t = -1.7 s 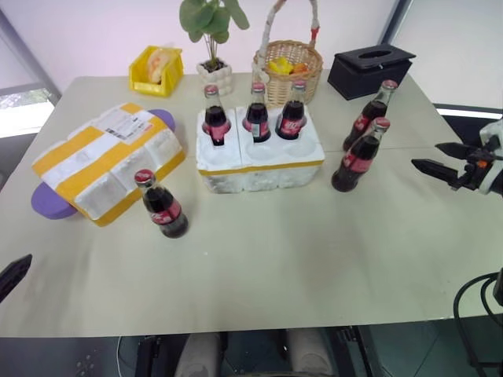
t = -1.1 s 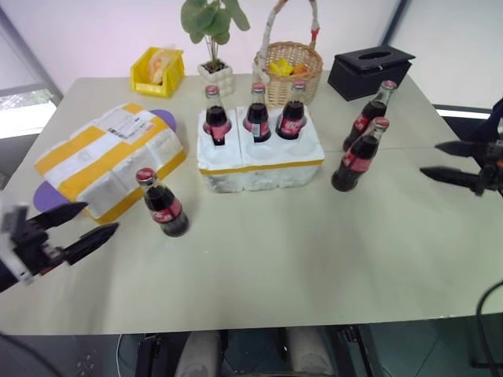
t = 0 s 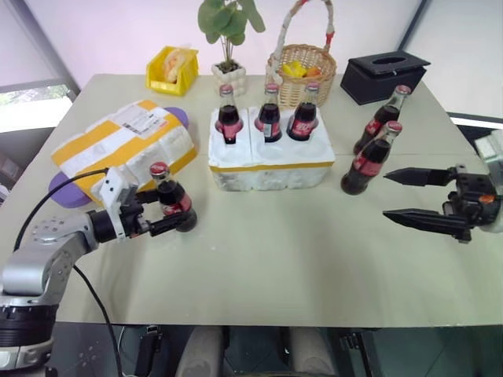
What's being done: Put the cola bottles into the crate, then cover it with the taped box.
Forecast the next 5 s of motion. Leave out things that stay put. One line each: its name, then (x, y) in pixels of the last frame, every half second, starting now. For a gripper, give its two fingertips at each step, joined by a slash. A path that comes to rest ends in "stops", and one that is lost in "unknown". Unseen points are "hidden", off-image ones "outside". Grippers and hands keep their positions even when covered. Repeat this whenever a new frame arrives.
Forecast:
glass cola bottle: (175, 198) (179, 189) (179, 143) (205, 102) (230, 107) (233, 123) (237, 138) (233, 141) (230, 142) stops
glass cola bottle: (370, 160) (371, 160) (373, 161) (373, 161) (380, 163) (379, 162) (378, 160) (376, 160) (372, 159) stops
glass cola bottle: (380, 123) (382, 123) (383, 123) (384, 123) (390, 125) (389, 124) (388, 123) (386, 122) (383, 121) stops
left gripper: (173, 192)/(191, 214) (182, 184)/(198, 200) (186, 140)/(202, 161) (212, 100)/(226, 120) (236, 105)/(247, 124) (235, 116)/(248, 137) (234, 127)/(248, 150) (226, 133)/(239, 161) (219, 140)/(227, 171) (214, 145)/(225, 176) (213, 142)/(226, 175)
right gripper: (383, 177)/(382, 213) (376, 174)/(374, 209) (371, 173)/(367, 208) (367, 177)/(362, 211) (367, 179)/(360, 213) (369, 174)/(361, 207) (372, 169)/(363, 202) (377, 170)/(364, 199) (384, 172)/(365, 195) (388, 167)/(365, 180) (382, 159)/(356, 167)

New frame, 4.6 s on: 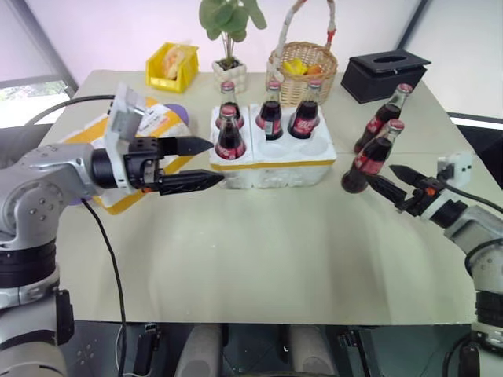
glass cola bottle: (229, 142) (228, 142) (227, 142) (222, 142) (221, 141) stops
glass cola bottle: (372, 159) (370, 158) (370, 158) (375, 118) (309, 98) (281, 109) (274, 122) (267, 136) (264, 137) stops
glass cola bottle: (381, 121) (379, 121) (378, 120) (374, 118) (373, 117) stops
white foam box with yellow tape: (123, 152) (121, 153) (120, 154) (114, 155) (112, 156) (111, 156) (112, 156) (112, 156) (110, 157) stops
left gripper: (214, 145)/(225, 177) (213, 142)/(226, 174) (212, 140)/(226, 172) (204, 148)/(219, 179) (192, 151)/(210, 181) (185, 150)/(205, 179) (185, 148)/(205, 177) (185, 145)/(206, 174) (190, 143)/(210, 172) stops
right gripper: (389, 166)/(365, 176) (380, 157)/(354, 165) (370, 150)/(345, 156) (365, 116)/(342, 123) (296, 98)/(274, 107) (284, 107)/(266, 122) (304, 114)/(284, 132) (323, 120)/(303, 142) (380, 130)/(351, 145) (389, 120)/(359, 129) (380, 113)/(353, 123)

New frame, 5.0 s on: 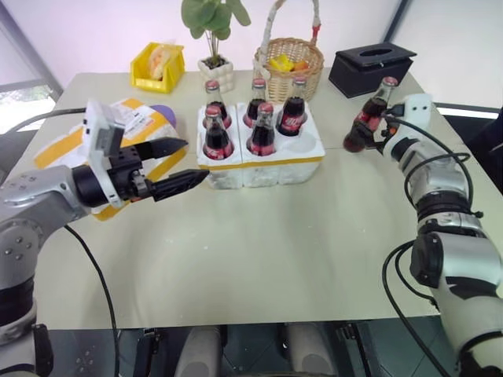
glass cola bottle: (369, 116) (368, 116) (368, 116) (366, 116) (364, 116) (364, 115) (363, 115) (363, 115) (364, 104) (346, 60) (311, 94)
left gripper: (189, 143)/(210, 171) (188, 142)/(210, 171) (188, 142)/(210, 171) (188, 142)/(210, 171) (188, 141)/(210, 171) (187, 141)/(210, 171) (187, 141)/(209, 170) (186, 141)/(209, 170) (192, 147)/(213, 178) (193, 153)/(213, 185) (193, 154)/(213, 185)
right gripper: (380, 113)/(353, 123) (374, 111)/(348, 119) (367, 115)/(345, 124) (366, 115)/(348, 123) (366, 115)/(348, 123) (366, 113)/(349, 121) (367, 109)/(350, 118) (367, 106)/(351, 115) (370, 98)/(351, 106) (351, 61)/(331, 72) (317, 92)/(300, 110)

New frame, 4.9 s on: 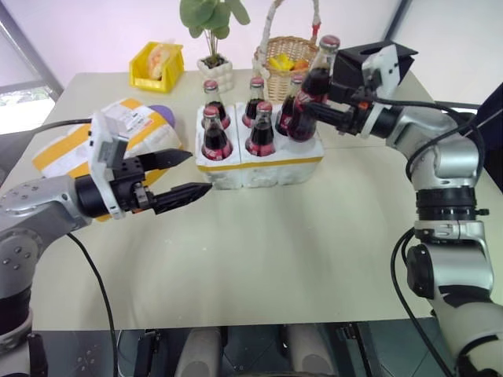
glass cola bottle: (312, 90) (308, 108) (300, 137) (299, 136) (299, 137) (302, 137) (306, 137) stops
white foam box with yellow tape: (108, 158) (108, 158) (108, 158) (111, 157) (111, 158) (113, 156) (114, 149) (107, 133) (166, 60) (240, 47) (269, 65)
left gripper: (193, 154)/(213, 185) (192, 153)/(212, 184) (192, 150)/(212, 181) (129, 164)/(156, 190) (49, 200)/(72, 219) (53, 186)/(71, 210) (59, 176)/(67, 189) (43, 153)/(50, 165) (80, 69)/(87, 82) (146, 46)/(151, 59) (176, 64)/(180, 76)
right gripper: (318, 89)/(300, 107) (314, 106)/(298, 125) (311, 113)/(287, 135) (351, 104)/(334, 132) (369, 113)/(368, 153) (362, 114)/(364, 158) (362, 114)/(363, 158) (362, 113)/(361, 157) (371, 118)/(365, 157) stops

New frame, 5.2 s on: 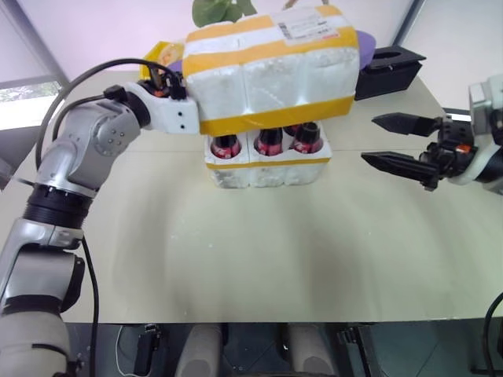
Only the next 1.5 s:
white foam box with yellow tape: (271, 68) (268, 100) (272, 111) (267, 110)
left gripper: (180, 69)/(183, 82) (188, 85)/(190, 97) (198, 104)/(200, 119) (159, 127)/(165, 161)

